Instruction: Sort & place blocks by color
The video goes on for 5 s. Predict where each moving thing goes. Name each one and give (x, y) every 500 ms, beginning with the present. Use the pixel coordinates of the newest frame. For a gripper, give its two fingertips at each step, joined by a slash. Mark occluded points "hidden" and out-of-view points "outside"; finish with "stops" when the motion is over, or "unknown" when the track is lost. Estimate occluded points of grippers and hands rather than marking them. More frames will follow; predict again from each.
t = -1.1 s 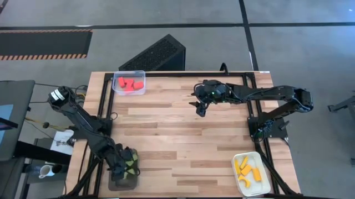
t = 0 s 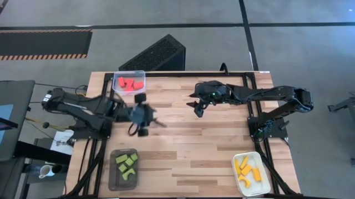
robot's left gripper: (155, 112)/(156, 118) (173, 90)/(173, 91) (168, 78)/(168, 78) (146, 77)/(146, 77) (130, 84)/(130, 84) (131, 92)/(131, 92) (138, 99)/(138, 99) (137, 100)/(137, 100) stops
robot's right gripper: (187, 104)/(190, 96) (176, 108)/(177, 101) (191, 87)/(191, 87) (213, 92)/(213, 92) (219, 97)/(219, 97) (217, 102)/(217, 102) (215, 108)/(215, 108) (216, 108)/(216, 108) (219, 107)/(219, 107) stops

